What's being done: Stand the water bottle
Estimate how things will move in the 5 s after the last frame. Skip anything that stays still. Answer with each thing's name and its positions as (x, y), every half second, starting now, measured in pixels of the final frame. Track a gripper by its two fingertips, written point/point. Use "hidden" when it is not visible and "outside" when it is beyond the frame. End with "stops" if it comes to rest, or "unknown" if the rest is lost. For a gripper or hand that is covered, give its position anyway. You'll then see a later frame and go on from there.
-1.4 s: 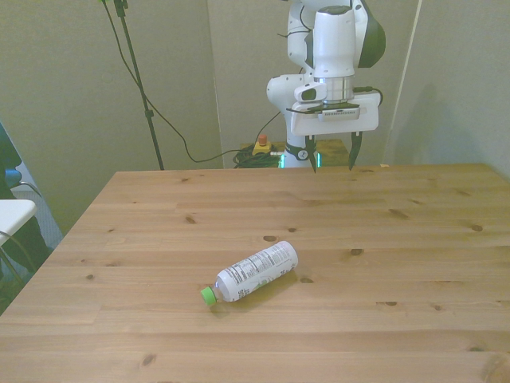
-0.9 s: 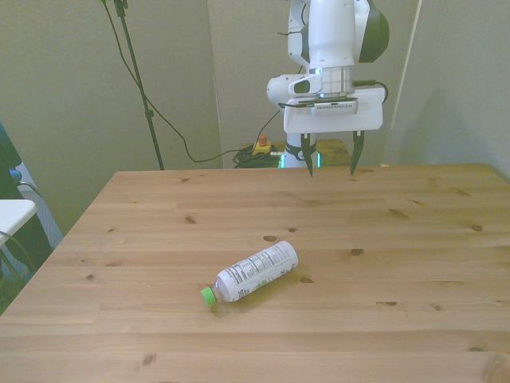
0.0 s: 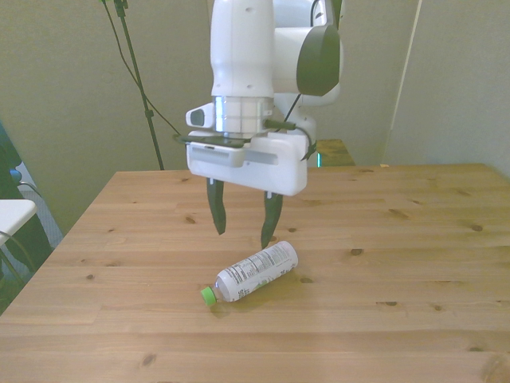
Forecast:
white plastic bottle with green cap: (253, 272) (253, 272) (253, 272) (253, 272) (252, 269) (264, 266) (275, 263) (273, 258) (254, 261) (263, 261) (268, 258)
white robot gripper with black fingers: (221, 234)/(263, 247) (193, 266)/(228, 287) (195, 286)/(228, 309) (197, 289)/(230, 312) (205, 292)/(225, 306) (217, 281)/(238, 292) (230, 270)/(250, 278) (231, 250)/(250, 256) (216, 237)/(233, 243) (232, 232)/(249, 239) (240, 230)/(257, 237)

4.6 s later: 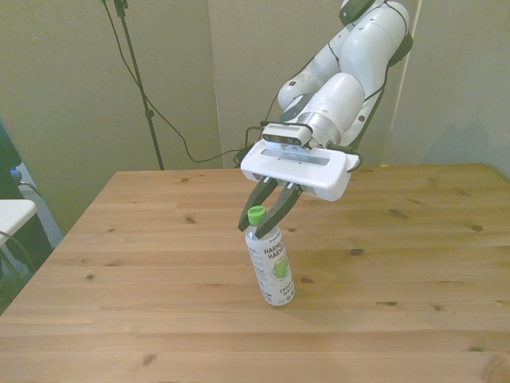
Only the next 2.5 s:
white robot gripper with black fingers: (241, 231)/(258, 238) (240, 230)/(256, 236) (235, 224)/(266, 237) (247, 200)/(290, 212) (263, 184)/(308, 192) (273, 181)/(316, 186)

